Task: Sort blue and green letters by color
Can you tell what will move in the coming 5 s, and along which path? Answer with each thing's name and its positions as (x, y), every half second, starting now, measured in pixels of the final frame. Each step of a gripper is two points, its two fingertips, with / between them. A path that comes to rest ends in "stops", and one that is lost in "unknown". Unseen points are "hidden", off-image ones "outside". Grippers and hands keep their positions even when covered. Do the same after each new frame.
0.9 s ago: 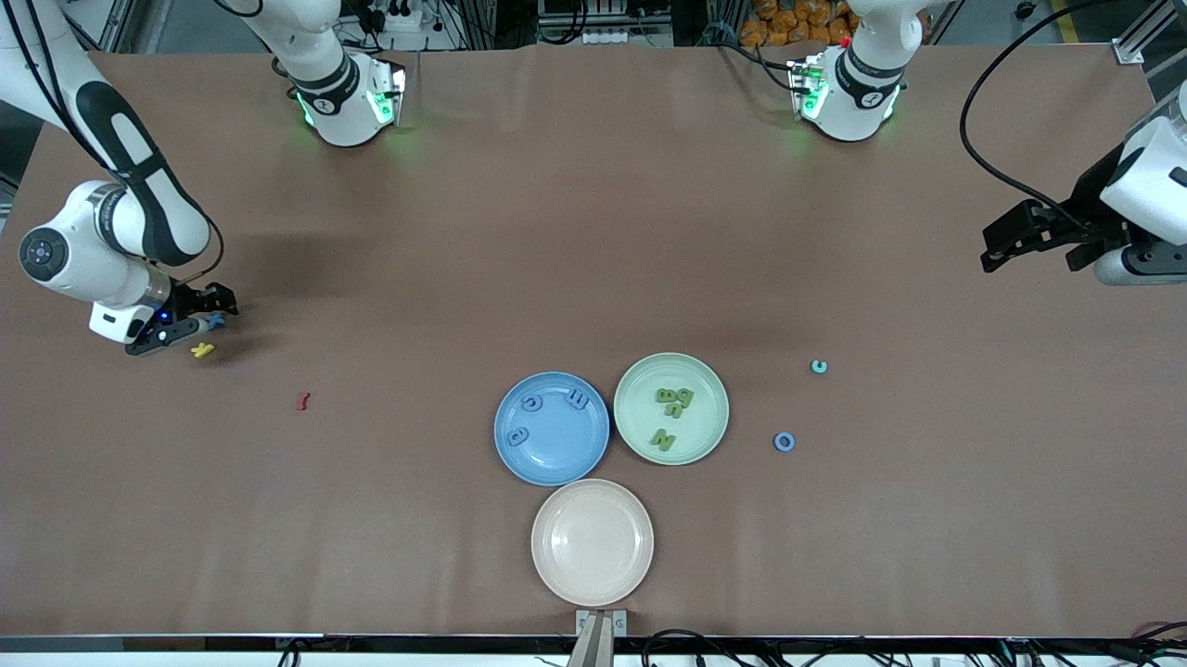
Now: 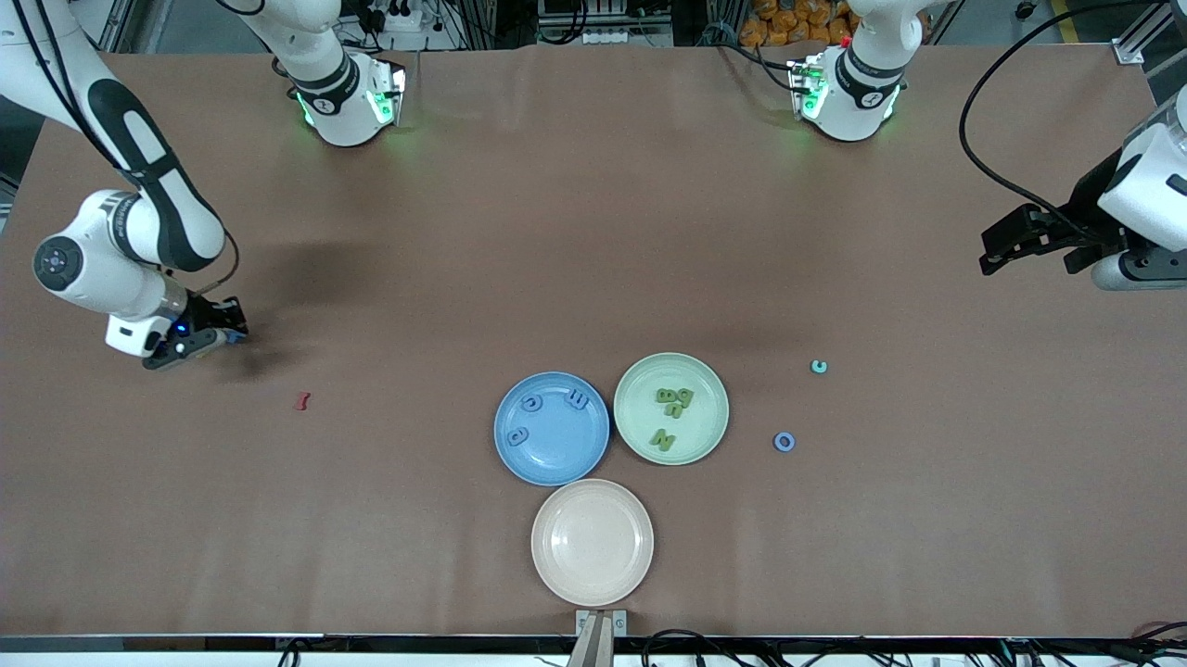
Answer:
small blue letter: (236, 335) (335, 363) (439, 395) (510, 414) (532, 420) stops
robot's left gripper: (985, 269)/(1063, 267) (985, 270)/(1062, 268) (986, 271)/(1063, 268) (991, 272)/(1068, 268) (992, 272)/(1069, 268) (991, 273)/(1067, 270) (990, 274)/(1067, 270) (992, 274)/(1069, 270) (1011, 262)/(1089, 257) (1027, 247)/(1108, 243) (1054, 240)/(1137, 236)
robot's right gripper: (228, 336)/(244, 329) (328, 367)/(343, 359) (433, 394)/(447, 387) (523, 407)/(538, 403) (507, 420)/(545, 412) (444, 412)/(484, 406) (315, 365)/(363, 353) (245, 314)/(300, 303) (166, 268)/(231, 258) (89, 235)/(166, 227) (64, 228)/(143, 224)

